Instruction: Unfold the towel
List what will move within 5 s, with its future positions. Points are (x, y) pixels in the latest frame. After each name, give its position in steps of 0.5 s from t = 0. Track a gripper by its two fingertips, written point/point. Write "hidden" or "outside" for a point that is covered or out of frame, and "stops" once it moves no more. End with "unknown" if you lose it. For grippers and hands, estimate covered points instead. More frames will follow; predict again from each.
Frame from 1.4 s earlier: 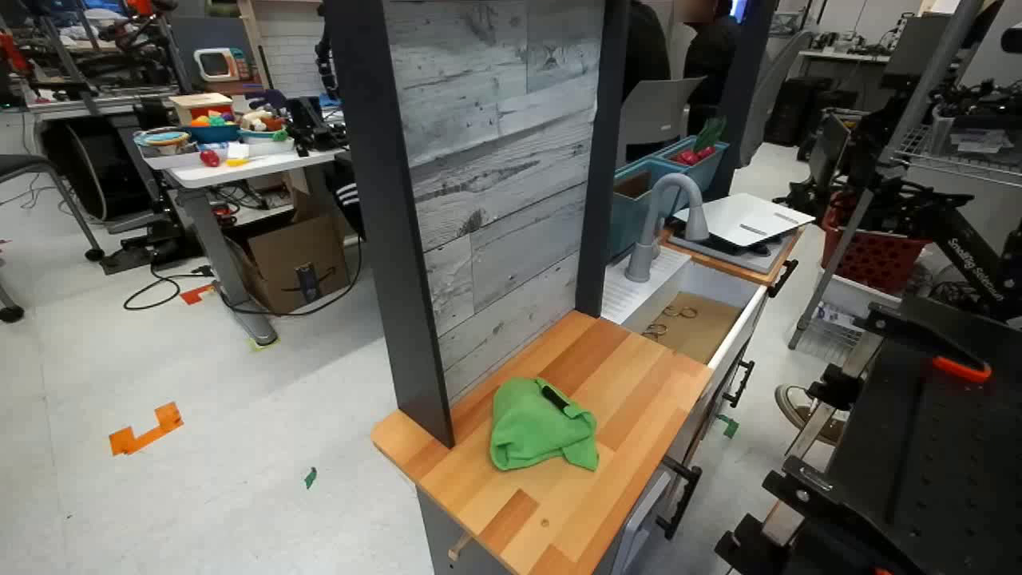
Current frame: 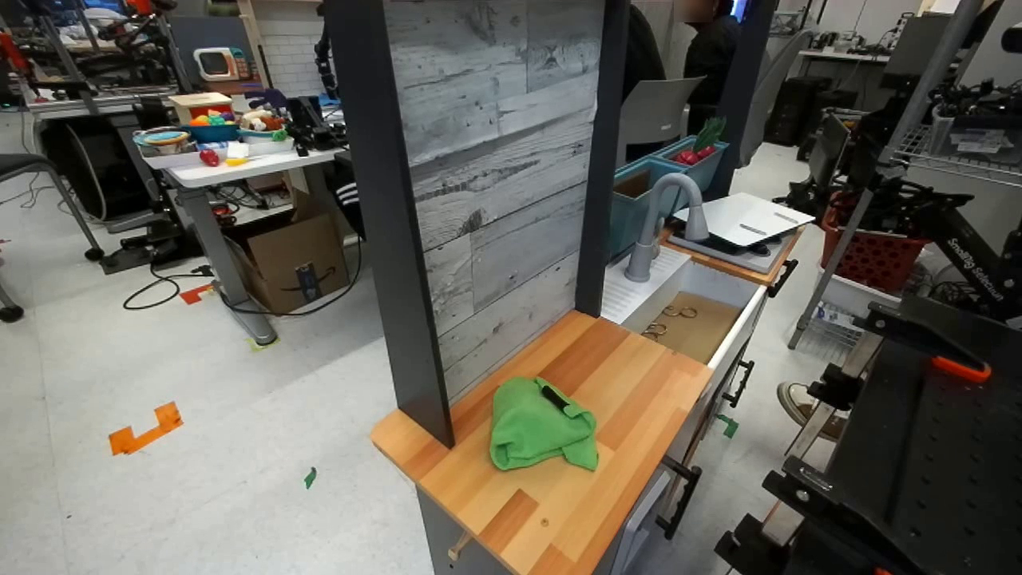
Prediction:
green towel: (541, 425) (541, 425) (541, 425) (541, 425) (541, 425) (541, 425) (541, 425) (546, 422) (549, 419) (556, 410) (565, 397)
gripper: outside (793, 155)/(767, 193) (794, 131)/(767, 166) (753, 224)/(720, 276) (685, 320)/(646, 368) (633, 371)/(587, 415) (602, 385)/(556, 429) (593, 395)/(562, 424) (593, 394)/(565, 419) (584, 404)/(583, 405) (595, 391)/(595, 392)

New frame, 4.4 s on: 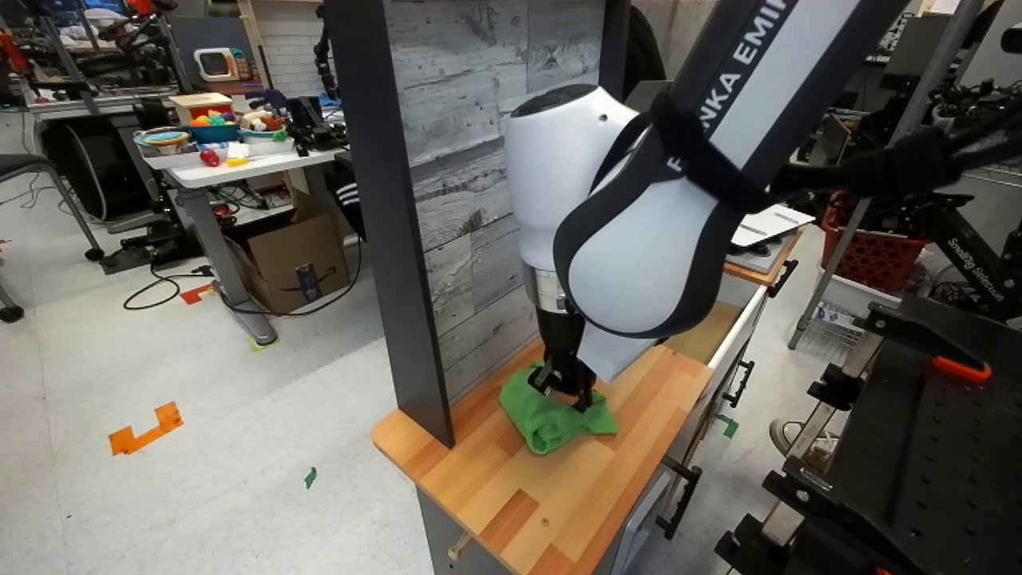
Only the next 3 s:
green towel: (554, 412) (562, 402) (584, 372) (577, 356) (560, 401) (540, 425) (520, 445)
gripper: (586, 403)/(580, 408) (591, 398)/(590, 398) (610, 352)/(609, 353) (585, 324)/(584, 324) (565, 379)/(564, 379) (548, 428)/(548, 429) (517, 450)/(515, 456)

